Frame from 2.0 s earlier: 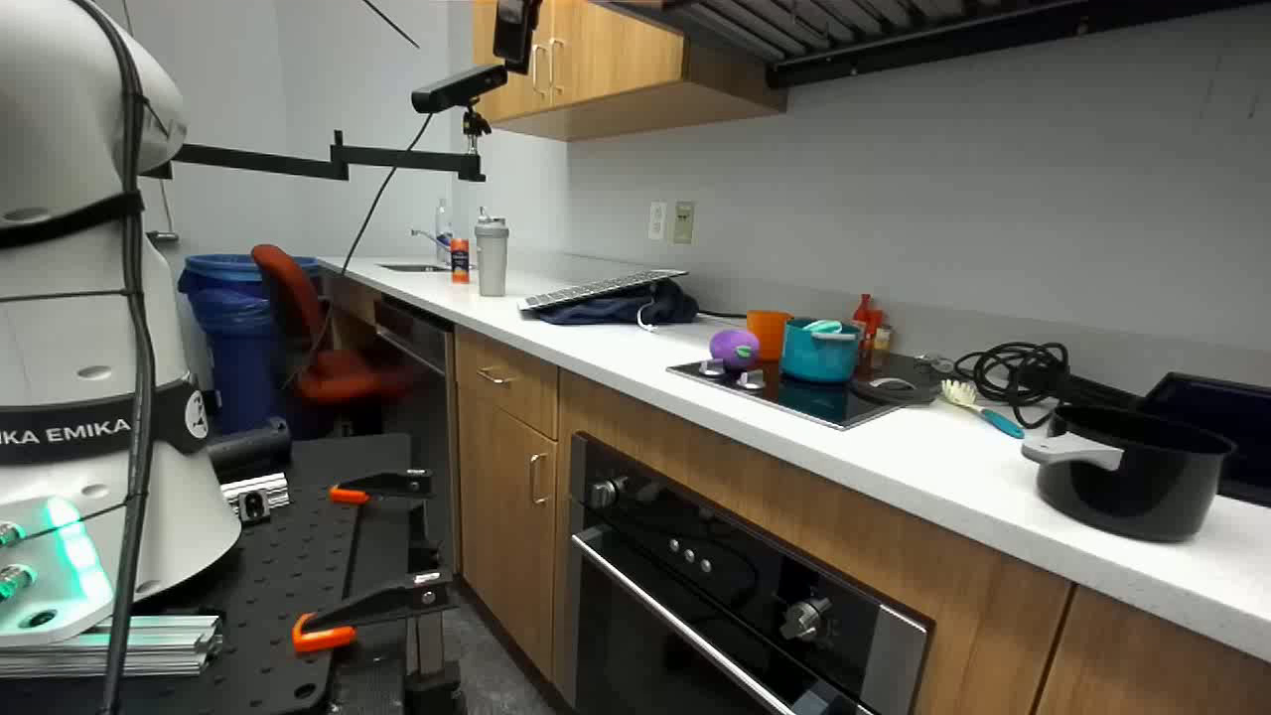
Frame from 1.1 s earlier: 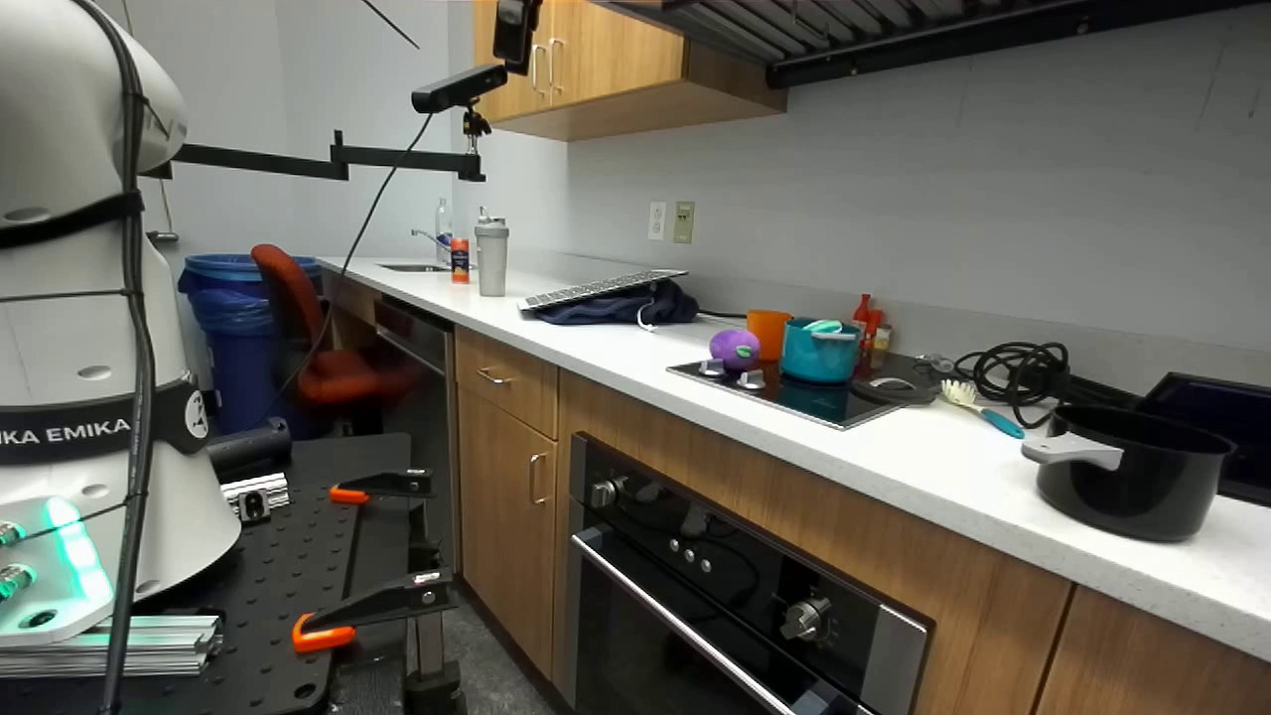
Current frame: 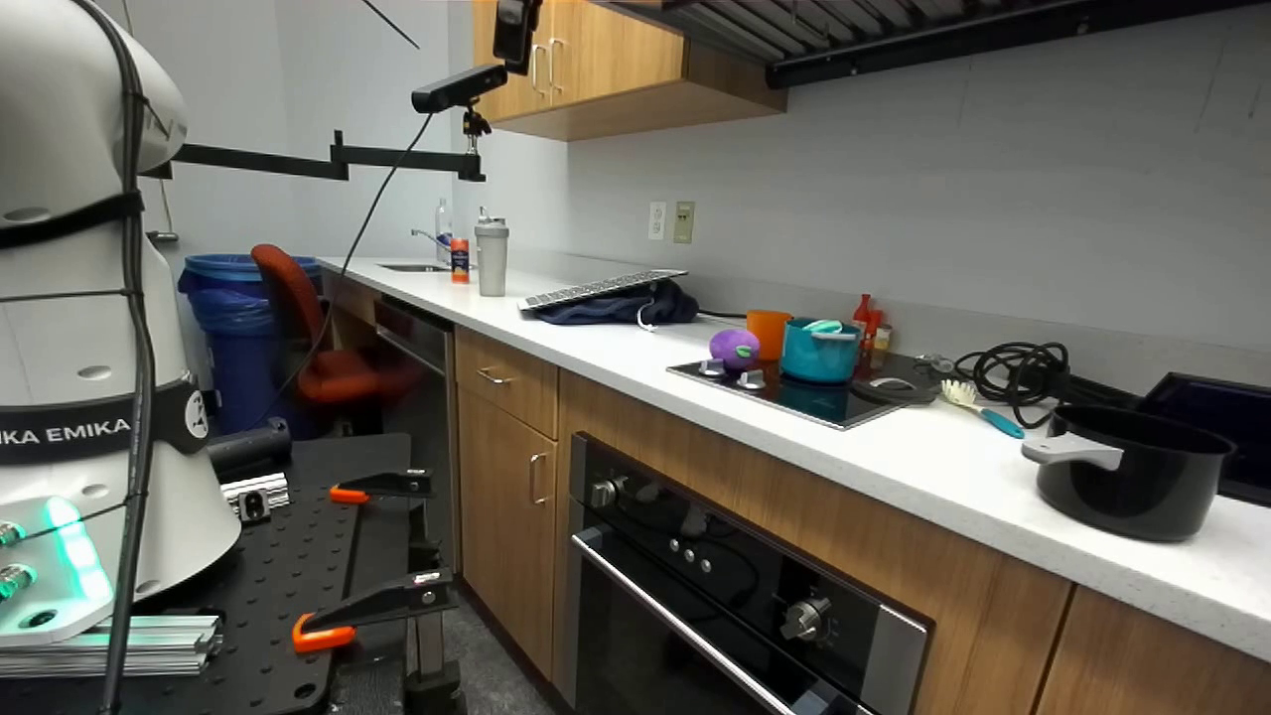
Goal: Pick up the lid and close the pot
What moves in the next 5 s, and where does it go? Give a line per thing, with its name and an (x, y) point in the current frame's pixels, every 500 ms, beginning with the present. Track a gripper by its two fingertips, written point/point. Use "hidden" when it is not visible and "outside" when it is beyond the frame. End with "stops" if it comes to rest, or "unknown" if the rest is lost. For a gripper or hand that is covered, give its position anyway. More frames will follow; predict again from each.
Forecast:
gripper: (509, 59)/(518, 74) (513, 66)/(519, 80) (578, 115)/(567, 127) (647, 177)/(623, 179) (708, 200)/(674, 198) (731, 205)/(695, 202) (733, 217)/(698, 212) (778, 232)/(741, 223) (834, 243)/(795, 231) (889, 250)/(849, 236) (907, 287)/(867, 270)

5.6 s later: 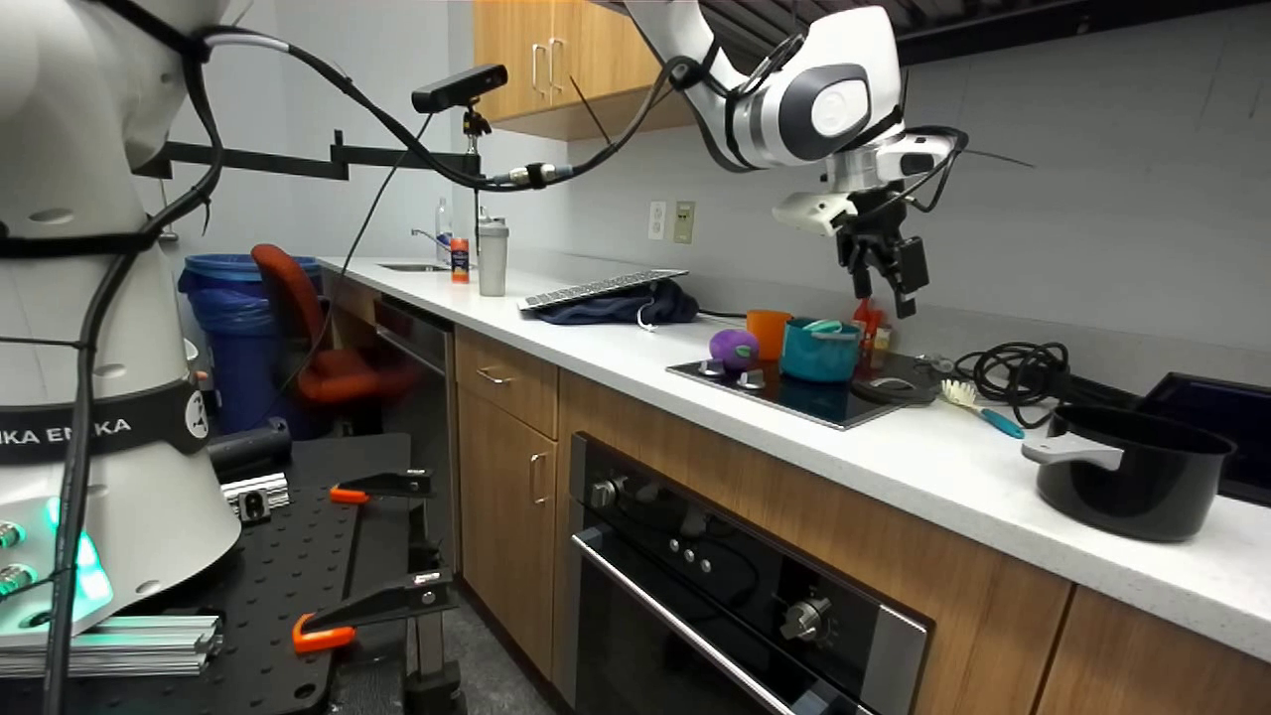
gripper: (906, 314)/(867, 296) (912, 339)/(873, 321) (919, 357)/(879, 339) (918, 376)/(878, 357) (917, 377)/(875, 360) (919, 374)/(881, 361) (914, 374)/(877, 357) (909, 377)/(878, 359) (893, 381)/(874, 360) (889, 384)/(879, 367) (887, 381)/(884, 376)

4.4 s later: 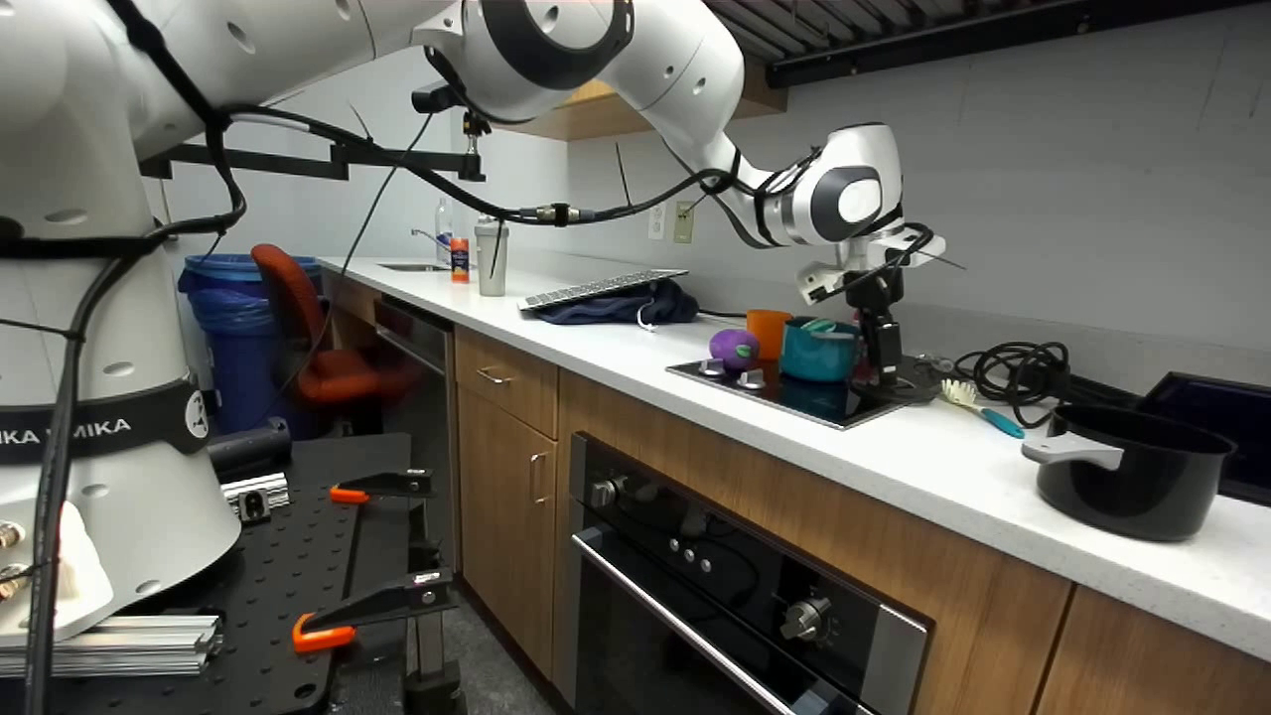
dark pot lid with grey handle: (894, 391) (901, 383) (953, 368) (1021, 316) (1047, 288) (1068, 277) (1083, 276) (1095, 282) (1114, 296) (1121, 311) (1122, 322)
gripper: (889, 384)/(878, 365) (887, 382)/(883, 375) (959, 370)/(953, 365) (1032, 314)/(1021, 310) (1041, 281)/(1030, 278) (1065, 270)/(1053, 267) (1076, 271)/(1065, 268) (1084, 275)/(1075, 270) (1103, 290)/(1095, 284) (1108, 303)/(1101, 296) (1108, 313)/(1102, 306)

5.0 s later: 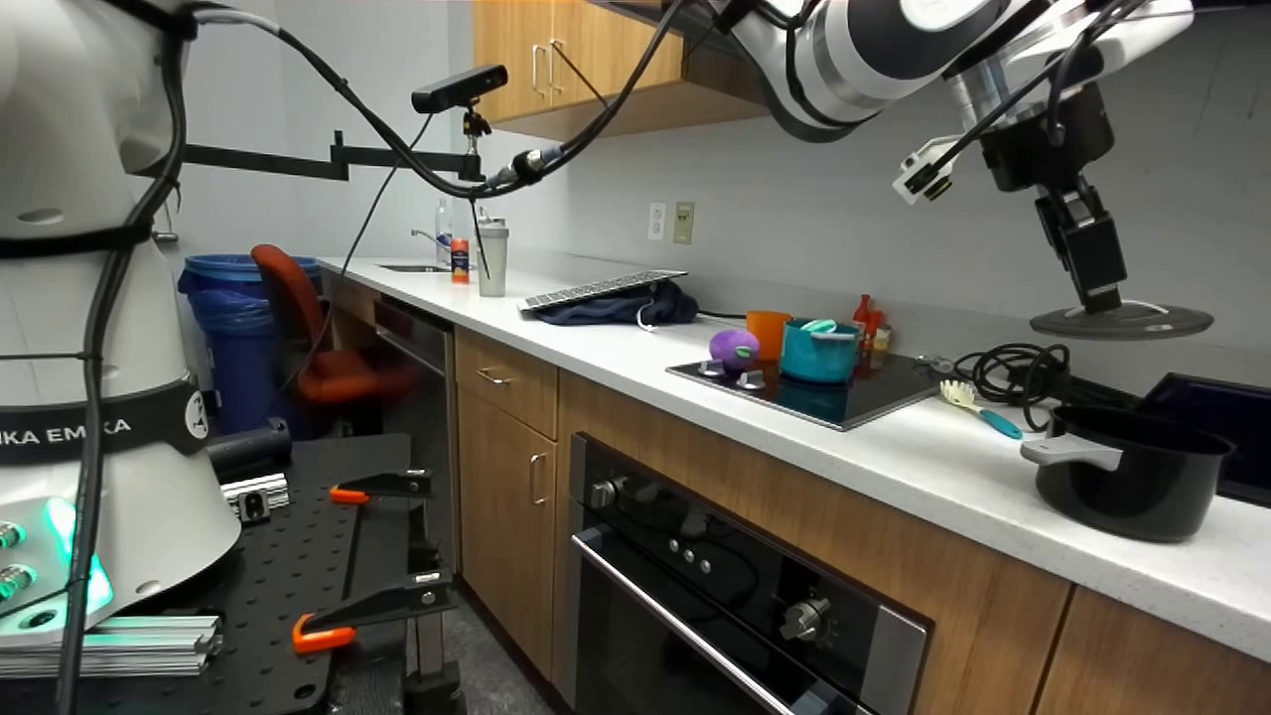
dark pot lid with grey handle: (1122, 322) (1116, 320) (1116, 320) (1138, 338) (1136, 377) (1145, 393) (1160, 402) (1154, 414) (1148, 423) stops
gripper: (1108, 313)/(1102, 306) (1103, 312)/(1097, 304) (1102, 312)/(1096, 305) (1122, 323)/(1115, 315) (1122, 368)/(1116, 360) (1131, 383)/(1125, 375) (1148, 391)/(1142, 384) (1152, 401)/(1145, 394) (1152, 410)/(1136, 393) (1160, 401)/(1127, 370) (1128, 376)/(1089, 352)

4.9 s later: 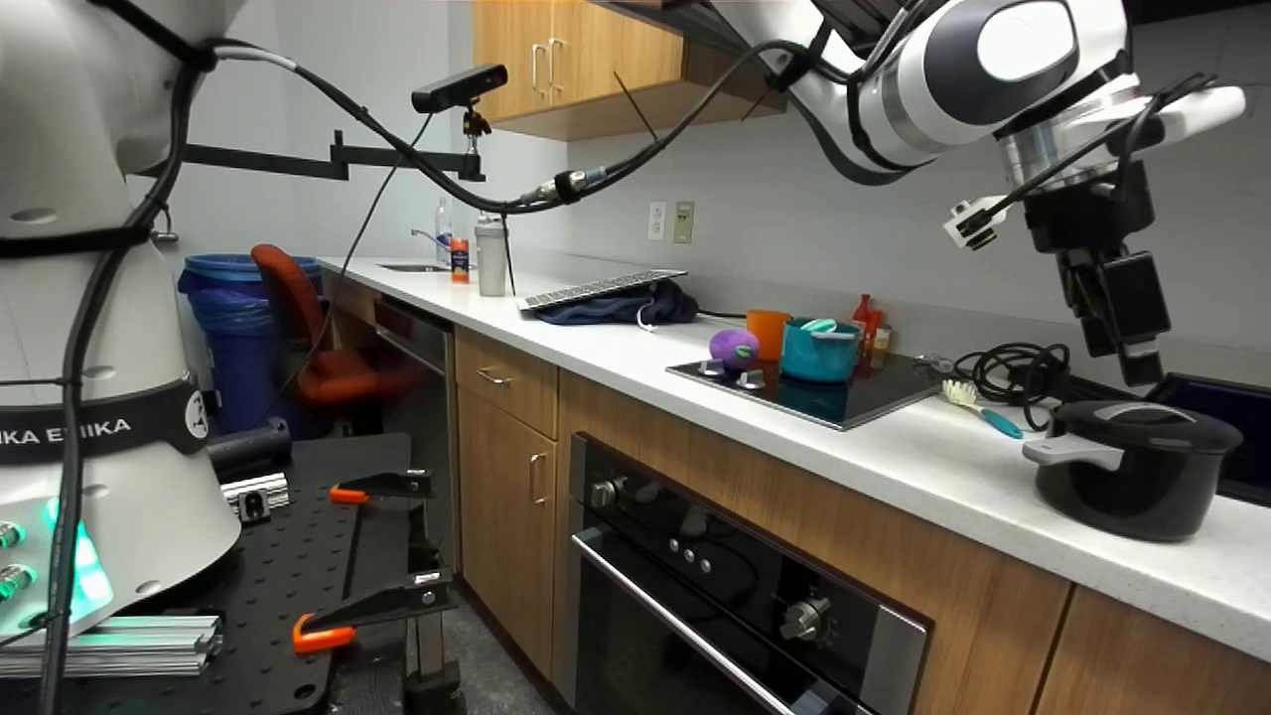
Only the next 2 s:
gripper: (1146, 383)/(1109, 356) (1053, 370)/(1014, 353) (941, 355)/(904, 344) (811, 331)/(787, 324) (804, 331)/(781, 325)

